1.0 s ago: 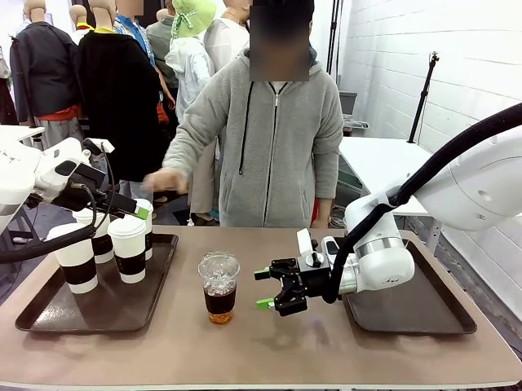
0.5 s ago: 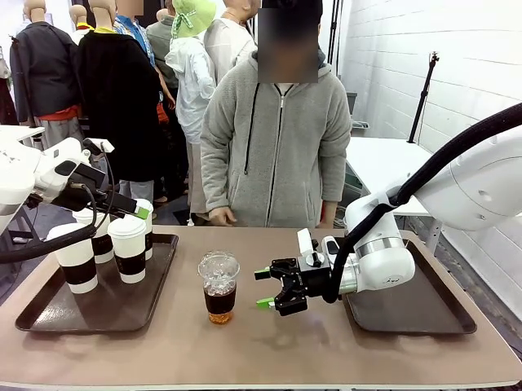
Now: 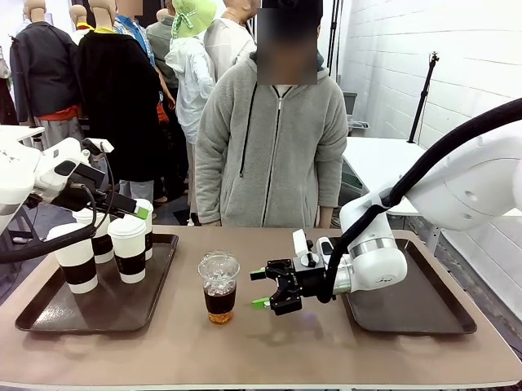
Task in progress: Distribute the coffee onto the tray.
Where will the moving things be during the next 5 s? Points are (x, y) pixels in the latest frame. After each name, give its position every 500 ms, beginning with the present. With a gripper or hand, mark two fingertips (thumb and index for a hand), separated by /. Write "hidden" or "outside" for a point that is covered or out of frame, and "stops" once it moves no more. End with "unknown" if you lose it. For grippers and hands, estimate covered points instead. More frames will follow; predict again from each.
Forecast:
clear iced coffee cup: (219, 288) (219, 288) (219, 288) (219, 288) (219, 287) (218, 286) (216, 284) (240, 270) (278, 258) (311, 260) (331, 262)
hand on the left: (219, 231)/(213, 239) (219, 231)/(213, 239) (217, 231)/(211, 239) (212, 231)/(207, 239) (209, 231)/(203, 239) outside outside outside outside (208, 227)/(202, 236) (208, 228)/(202, 237)
hand on the right: (315, 235)/(320, 244) (313, 231)/(317, 241) (309, 229)/(313, 240) (304, 228)/(308, 239) (300, 228)/(304, 238) (297, 229)/(301, 239) (295, 230)/(300, 239) stops
robot's right gripper: (251, 278)/(253, 303) (241, 280)/(243, 305) (232, 279)/(234, 303) (225, 278)/(228, 303) (221, 278)/(223, 303) (213, 279)/(215, 302) (210, 282)/(211, 297) (223, 267)/(225, 282) (280, 260)/(285, 276) (309, 259)/(314, 275) (308, 261)/(313, 277)

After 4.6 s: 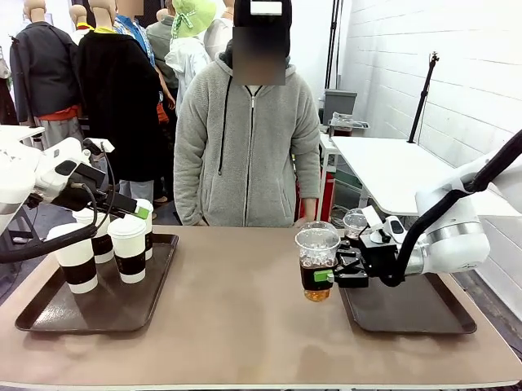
clear iced coffee cup: (317, 261) (335, 262) (352, 264) (367, 266) (378, 270) (380, 268) (378, 271) (375, 275) stops
robot's right gripper: (309, 260)/(314, 275) (308, 261)/(313, 276) (341, 262)/(344, 278) (362, 265)/(365, 281) (372, 267)/(375, 283) (372, 268)/(376, 284) (370, 270)/(374, 285) (368, 274)/(371, 288) (365, 275)/(369, 292) (368, 280)/(373, 301) (381, 283)/(386, 303)

